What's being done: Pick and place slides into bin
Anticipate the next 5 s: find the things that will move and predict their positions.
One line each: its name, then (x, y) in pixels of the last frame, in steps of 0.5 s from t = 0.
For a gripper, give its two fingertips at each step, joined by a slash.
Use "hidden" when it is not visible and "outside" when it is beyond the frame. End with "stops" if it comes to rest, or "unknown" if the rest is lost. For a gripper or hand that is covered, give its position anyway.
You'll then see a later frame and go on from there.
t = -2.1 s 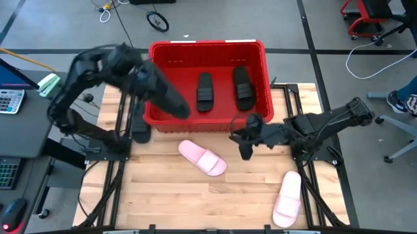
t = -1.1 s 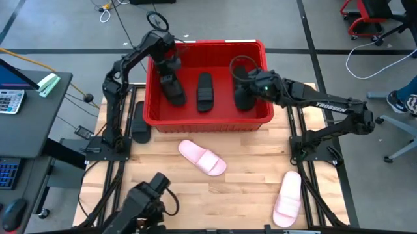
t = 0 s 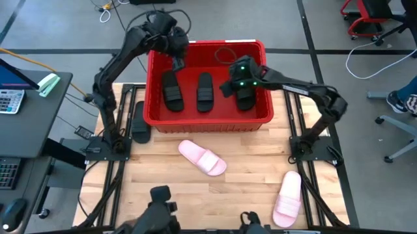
black slide sandal: (205, 92) (205, 92) (205, 92) (205, 92) (203, 91) (199, 91) (196, 90) (193, 90) stops
robot's left gripper: (186, 52)/(188, 56) (195, 16)/(195, 17) (195, 17)/(195, 17) (194, 19)/(194, 19) (194, 19)/(194, 19) (193, 21)/(194, 21) (188, 18)/(189, 19) (185, 17)/(186, 18) (160, 50)/(162, 52) (143, 72)/(149, 77) (133, 114)/(138, 118)
robot's right gripper: (219, 87)/(222, 85) (218, 91)/(218, 91) (213, 92)/(213, 92) (217, 94)/(217, 94) (206, 93)/(206, 93) (203, 88)/(203, 88) (207, 87)/(207, 87) (199, 84)/(199, 84) (202, 60)/(202, 60) (220, 57)/(221, 57) (229, 93)/(230, 91)

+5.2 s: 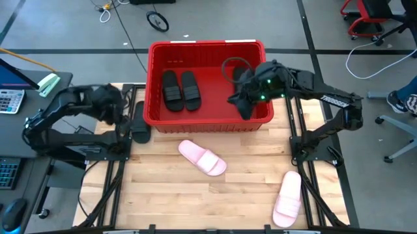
robot's left gripper: (129, 121)/(134, 125) (134, 126)/(139, 131) (132, 119)/(136, 124) (125, 116)/(132, 118) (130, 114)/(136, 116) (124, 124)/(130, 126) (134, 129)/(138, 134) (142, 135)/(144, 142) (145, 141)/(148, 147) (135, 143)/(137, 149) (136, 143)/(139, 148)
robot's right gripper: (227, 101)/(228, 99) (225, 112)/(226, 109) (225, 112)/(226, 109) (225, 112)/(226, 109) (225, 112)/(226, 109) (225, 112)/(226, 109) (225, 112)/(226, 109) (225, 112)/(226, 109) (226, 112)/(227, 109) stops

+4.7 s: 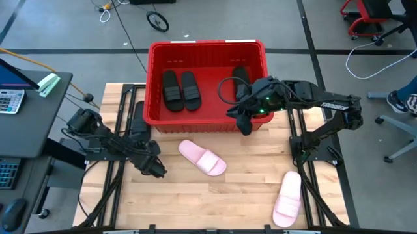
black slide sandal: (141, 122) (141, 121) (141, 120) (141, 120) (141, 119) (140, 118) (154, 110) (180, 98) (199, 90) (208, 89) (218, 87)
robot's left gripper: (140, 145)/(143, 151) (136, 143)/(139, 148) (138, 140)/(141, 146) (140, 137)/(143, 142) (140, 136)/(143, 141) (142, 133)/(144, 135) (152, 147)/(153, 148) (176, 159)/(177, 160) (190, 84)/(191, 85) (210, 86)/(210, 87) (217, 97)/(218, 99)
robot's right gripper: (226, 115)/(227, 112) (226, 115)/(227, 112) (226, 115)/(227, 112) (226, 115)/(227, 112) (226, 115)/(227, 112) (226, 115)/(227, 112) (226, 115)/(227, 112) (227, 118)/(228, 115) (225, 115)/(226, 113) (229, 103)/(230, 100) (230, 104)/(231, 101)

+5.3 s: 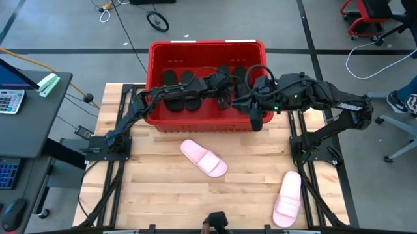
pink slide sandal: (204, 159) (204, 159) (204, 159) (204, 159) (205, 157) (209, 164) (211, 140) (209, 91) (208, 96) (201, 110) (189, 116)
robot's left gripper: (222, 88)/(225, 96) (229, 90)/(233, 99) (215, 126)/(218, 135) (210, 165)/(214, 174) (200, 157)/(206, 163) (214, 166)/(217, 169) (227, 187)/(228, 187) (221, 99)/(221, 99) (218, 102)/(218, 102) (205, 119)/(205, 119) (193, 122)/(195, 122)
robot's right gripper: (231, 106)/(232, 103) (234, 121)/(235, 118) (257, 170)/(257, 167) (286, 196)/(289, 194) (292, 194)/(295, 192) (292, 194)/(294, 191) (291, 198)/(293, 195) (283, 193)/(285, 191) (271, 182)/(273, 180) (269, 181)/(271, 179) (270, 186)/(272, 184)

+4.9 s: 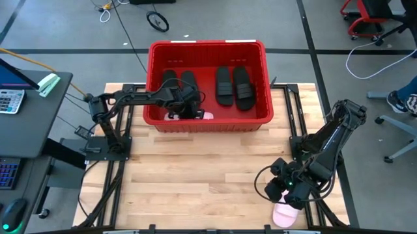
pink slide sandal: (287, 200) (287, 200) (287, 200) (287, 202) (286, 205) (285, 206) (284, 206) (282, 208) (262, 202) (236, 168) (230, 112)
robot's left gripper: (193, 123)/(195, 123) (191, 120)/(197, 120) (178, 99)/(185, 100) (191, 77)/(195, 80) (191, 87)/(195, 90) (191, 86)/(195, 90) (191, 87)/(195, 90) (192, 90)/(195, 93) (192, 90)/(195, 93) (193, 88)/(196, 91) (198, 81)/(201, 85)
robot's right gripper: (268, 184)/(271, 182) (274, 191)/(278, 186) (281, 197)/(285, 191) (290, 201)/(295, 193) (292, 206)/(295, 198) (286, 211)/(290, 203) (284, 212)/(288, 205) (282, 214)/(285, 210) (271, 215)/(271, 215) (231, 143)/(231, 143) (227, 88)/(228, 88)

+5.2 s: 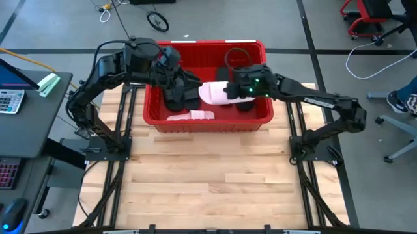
pink slide sandal: (227, 93) (235, 112) stops
robot's left gripper: (199, 80)/(201, 84) (199, 80)/(201, 85) (199, 81)/(201, 85) (200, 86)/(201, 90) (183, 95)/(185, 100) (126, 76)/(129, 81) (123, 87)/(125, 92) (133, 101)/(133, 107) (138, 104)/(139, 109) (142, 115)/(142, 121) (146, 122)/(146, 128)
robot's right gripper: (224, 89)/(224, 89) (229, 111)/(229, 112) (228, 114)/(232, 115) (232, 101)/(237, 102) (259, 97)/(260, 94) (290, 109)/(290, 102) (277, 119)/(275, 113) (272, 129)/(268, 123) (269, 134)/(265, 129) (258, 152)/(255, 145) (252, 149)/(251, 141)

